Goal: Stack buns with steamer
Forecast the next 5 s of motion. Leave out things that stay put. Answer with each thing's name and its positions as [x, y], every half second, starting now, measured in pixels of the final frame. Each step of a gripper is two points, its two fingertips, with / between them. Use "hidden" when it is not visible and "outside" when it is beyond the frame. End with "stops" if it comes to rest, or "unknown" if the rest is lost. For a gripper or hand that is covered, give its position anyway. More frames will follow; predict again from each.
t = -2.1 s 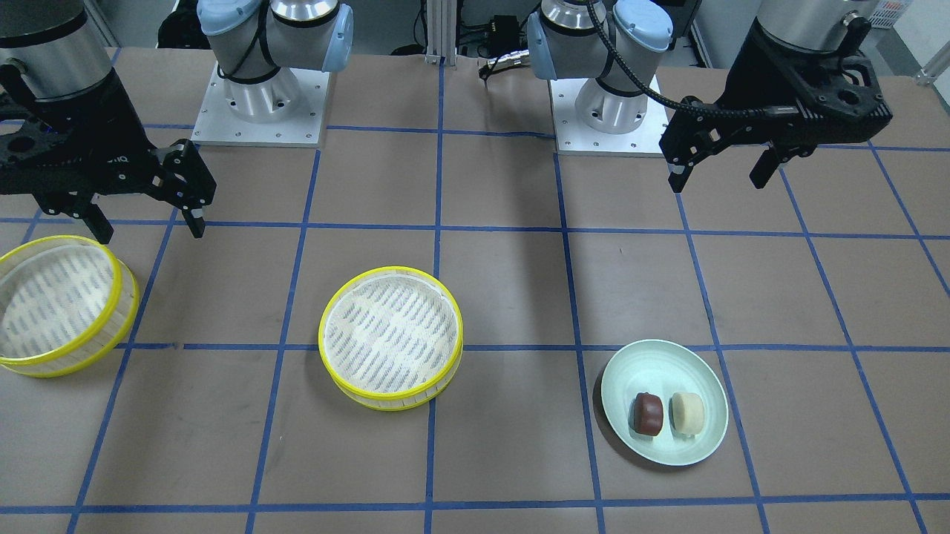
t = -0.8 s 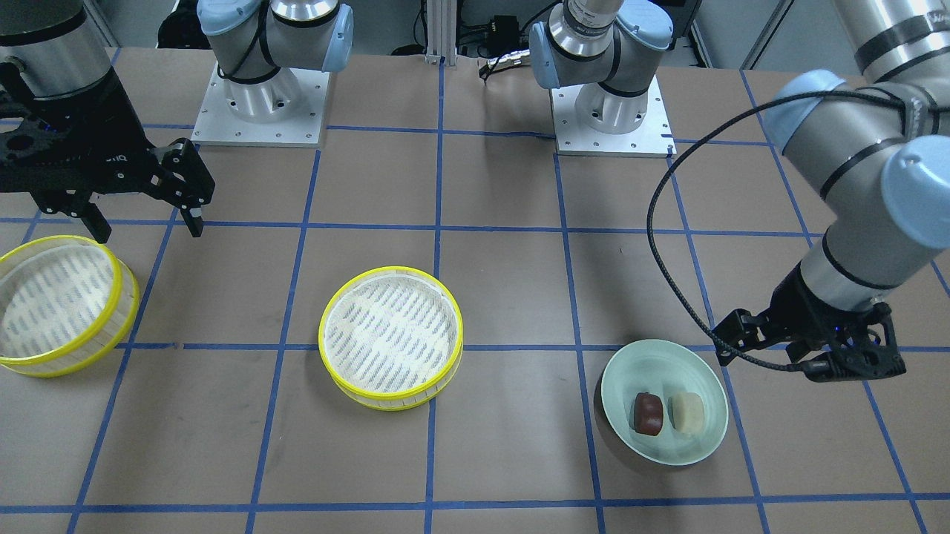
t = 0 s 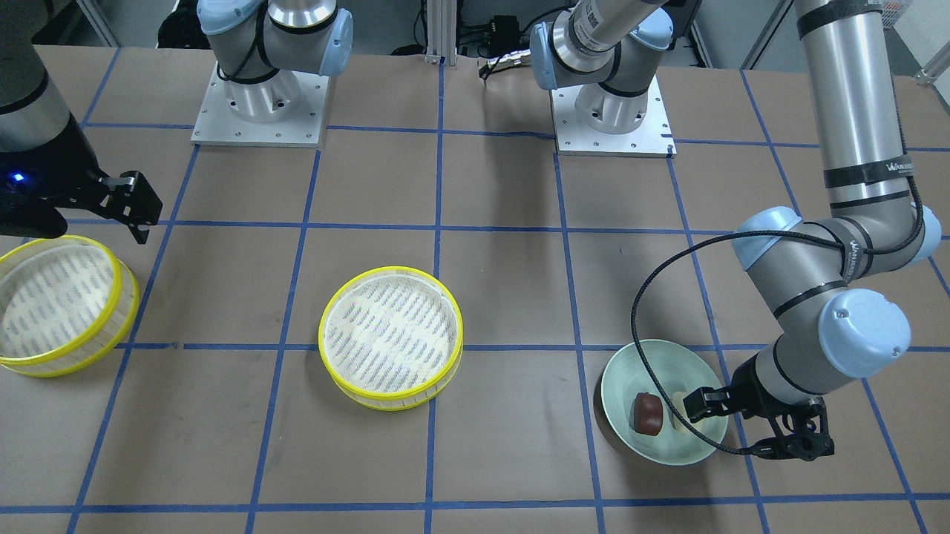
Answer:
white bun: [687, 414] [687, 414] [688, 413] [689, 412] [637, 406] [524, 396] hidden hidden hidden hidden [430, 309]
yellow-rimmed steamer tray: [59, 306] [59, 306] [59, 306] [59, 306] [59, 306] [59, 303] [56, 295] [53, 286] [125, 288] [227, 295] [329, 302]
robot's left gripper: [740, 413]/[692, 417] [724, 412]/[678, 418] [713, 410]/[671, 415] [693, 412]/[685, 413] [668, 411]/[664, 411] [487, 371]/[483, 371] [421, 328]/[417, 328] [432, 313]/[395, 312] [450, 312]/[392, 310] [537, 335]/[476, 333] [676, 371]/[616, 368]
robot's right gripper: [144, 238]/[60, 233] [80, 236]/outside [38, 237]/outside [20, 247]/outside [6, 276]/outside outside outside outside outside [94, 298]/[88, 298] [252, 294]/[246, 294]

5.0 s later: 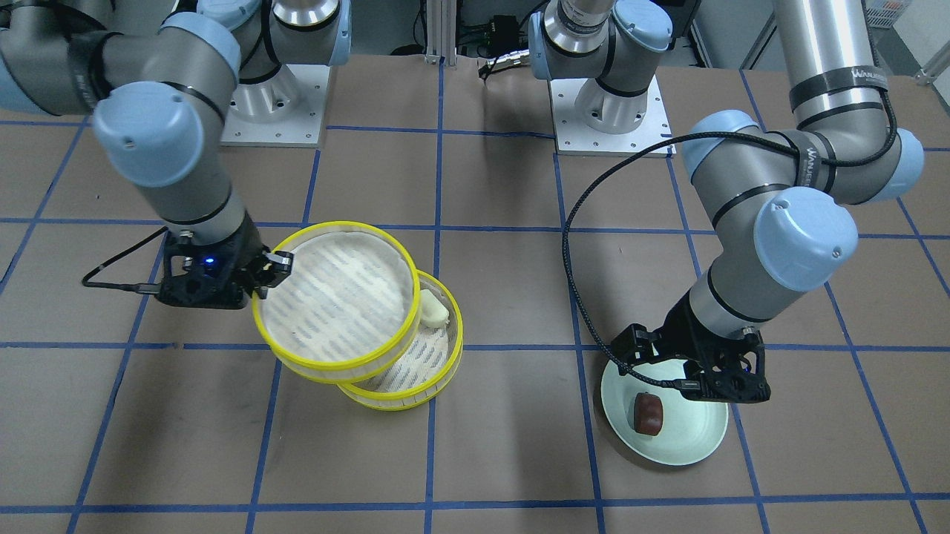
brown bun: [647, 414] [647, 414] [647, 414] [647, 414] [655, 407] [663, 399] [600, 361] [510, 323] [435, 291] [434, 296] [432, 300]
yellow-rimmed steamer tray: [337, 303] [373, 309] [387, 314] stops
robot's left gripper: [679, 372]/[619, 370] [675, 391]/[619, 386] [668, 409]/[617, 405] [658, 412]/[625, 409] [653, 412]/[647, 412] [665, 395]/[660, 395] [614, 353]/[609, 353] [488, 303]/[484, 303] [431, 285]/[426, 285] [418, 292]/[404, 290] [445, 289]/[390, 281]
robot's right gripper: [261, 293]/[255, 293] [314, 299]/[308, 298] [316, 307]/[310, 307] [317, 311]/[311, 311] [317, 312]/[310, 312] [332, 313]/[291, 310] [328, 271]/[262, 266] [306, 160]/[228, 156] [266, 147]/[186, 140] [197, 170]/[116, 160] [180, 198]/[95, 189]

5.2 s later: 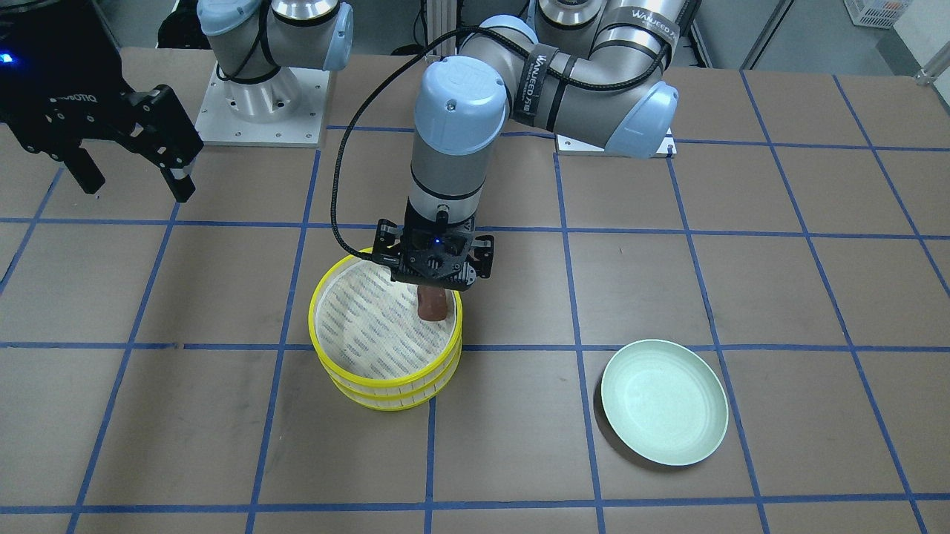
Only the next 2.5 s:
robot's left gripper: [457, 286]/[395, 277] [506, 272]/[440, 264] [615, 203]/[541, 195] [693, 139]/[614, 135] [709, 175]/[634, 168] [705, 188]/[631, 183]
robot's right gripper: [185, 195]/[102, 188] [196, 190]/[114, 184] [200, 189]/[119, 183] stops

